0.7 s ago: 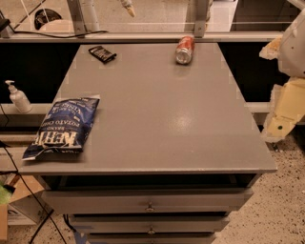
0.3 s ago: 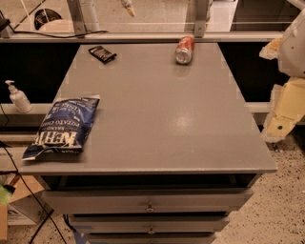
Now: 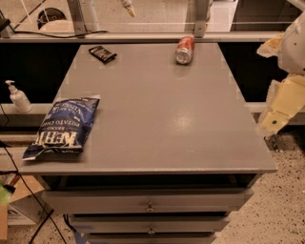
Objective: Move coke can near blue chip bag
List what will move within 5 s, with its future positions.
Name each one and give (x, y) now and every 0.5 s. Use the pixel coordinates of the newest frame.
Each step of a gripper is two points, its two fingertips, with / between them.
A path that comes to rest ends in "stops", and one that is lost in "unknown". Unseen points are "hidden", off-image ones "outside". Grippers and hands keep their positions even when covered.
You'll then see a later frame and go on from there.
robot gripper with yellow fingers: (260, 132)/(258, 51) (245, 112)/(250, 43) (237, 98)/(246, 37) (232, 89)/(244, 35) (217, 78)/(238, 32) (206, 66)/(237, 29) (202, 61)/(237, 28) (198, 58)/(233, 29) (185, 55)/(220, 34) (176, 52)/(206, 37) (170, 51)/(197, 39)

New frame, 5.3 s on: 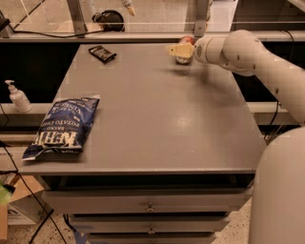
red coke can: (185, 50) (185, 50) (185, 45) (185, 39) (185, 32) (184, 28) (183, 24) (166, 37) (148, 49) (129, 66) (113, 80)
robot gripper with yellow fingers: (167, 50)/(193, 40) (168, 50)/(192, 41) (170, 48)/(192, 39) (175, 43)/(193, 34) (179, 39)/(194, 30) (178, 36)/(193, 25) (177, 32)/(193, 21) (162, 46)/(176, 31) (146, 59)/(160, 42) (128, 76)/(140, 58) (113, 89)/(124, 70)

